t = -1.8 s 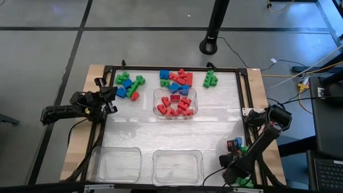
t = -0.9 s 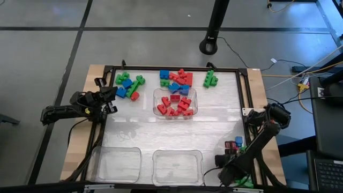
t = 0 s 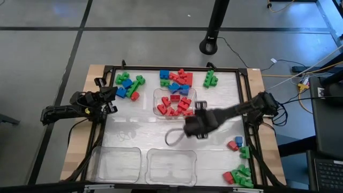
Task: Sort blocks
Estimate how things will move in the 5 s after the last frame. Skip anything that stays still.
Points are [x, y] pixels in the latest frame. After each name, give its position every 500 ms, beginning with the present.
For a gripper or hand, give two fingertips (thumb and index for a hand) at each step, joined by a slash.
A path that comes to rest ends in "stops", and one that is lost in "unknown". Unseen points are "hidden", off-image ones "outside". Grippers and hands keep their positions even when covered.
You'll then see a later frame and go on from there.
robot's right gripper: [198, 120]/[197, 114] [183, 103]/[183, 94] [196, 118]/[196, 106] [219, 143]/[220, 131] [229, 153]/[232, 142] [229, 149]/[233, 140] [230, 150]/[234, 140] [230, 147]/[232, 143] [218, 147]/[220, 142] [195, 125]/[196, 120] [183, 105]/[185, 100]

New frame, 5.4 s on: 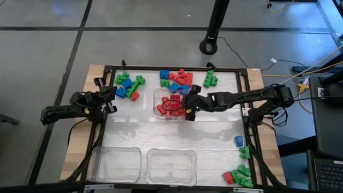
robot's right gripper: [182, 105]/[184, 96] [191, 126]/[192, 114] [207, 161]/[209, 148] [218, 181]/[221, 169] [226, 190]/[230, 179] [222, 181]/[226, 169] [217, 165]/[221, 153] [217, 162]/[224, 151] [216, 158]/[221, 150] [218, 155]/[220, 151] [200, 133]/[202, 128]

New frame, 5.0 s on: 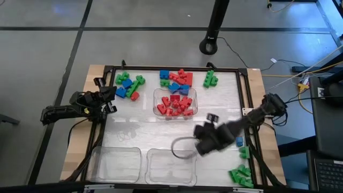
small red block: hidden [174, 97] [173, 104] [173, 106] stops
robot's left gripper: [116, 87]/[116, 87] [116, 87]/[116, 87] [116, 87]/[116, 87] [125, 82]/[127, 88] [140, 80]/[145, 86] [131, 84]/[136, 90] [130, 90]/[136, 95] [132, 91]/[137, 96] [133, 92]/[138, 96] stops
robot's right gripper: [200, 133]/[202, 128] [180, 100]/[181, 95] [178, 102]/[181, 92] [188, 113]/[191, 102] [207, 93]/[215, 85] [209, 87]/[218, 78] [206, 87]/[214, 78] stops

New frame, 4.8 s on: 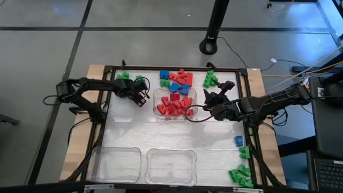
small red block: hidden hidden hidden [152, 88] [157, 94] [163, 101] stops
long red block: [188, 79] [188, 79] [188, 79] [188, 79] [188, 79] [188, 79] [188, 79] [188, 79] [188, 79] [190, 81] [196, 84]
robot's left gripper: [134, 93]/[139, 98] [137, 93]/[141, 98] [138, 94]/[140, 96] [147, 85]/[149, 88] [164, 88]/[166, 94] [158, 84]/[161, 92] [159, 75]/[162, 84] [157, 70]/[161, 79] [157, 76]/[159, 85] stops
robot's right gripper: [205, 89]/[212, 80] [205, 89]/[212, 80] [205, 89]/[213, 80] [204, 89]/[212, 80] [205, 89]/[212, 80] [204, 91]/[211, 81] [203, 80]/[208, 69] [197, 73]/[201, 64] [193, 78]/[196, 69] [190, 80]/[192, 71] [201, 85]/[200, 76]

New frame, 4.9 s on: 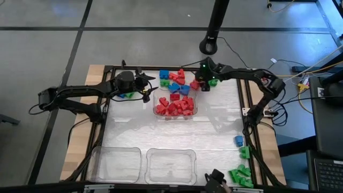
robot's right gripper: [198, 83]/[198, 74] [199, 88]/[198, 78] [198, 86]/[196, 77] [197, 87]/[196, 75] [197, 87]/[196, 76] [198, 87]/[197, 75] [196, 90]/[195, 79] [195, 88]/[194, 76] [196, 89]/[195, 78] [196, 89]/[195, 79] [198, 86]/[197, 79]

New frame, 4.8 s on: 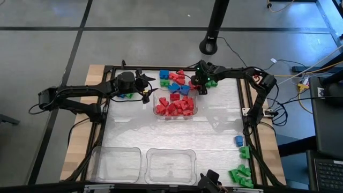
long red block: [195, 85] [194, 84] [193, 83] [192, 82] [192, 81] [192, 80] [192, 81] [191, 81] [189, 84] [185, 89] [181, 94]
human hand: [218, 190]/[220, 185] outside outside outside outside [215, 190]/[218, 182] [213, 188]/[217, 182] [211, 186]/[216, 182] outside outside outside
robot's right gripper: [197, 87]/[196, 80] [200, 80]/[199, 72] [191, 81]/[191, 76] [199, 77]/[200, 69] [199, 84]/[198, 73] [197, 83]/[195, 75] [196, 81]/[194, 72] [195, 81]/[193, 75] [195, 76]/[195, 76] [197, 70]/[197, 70] [182, 91]/[182, 90]

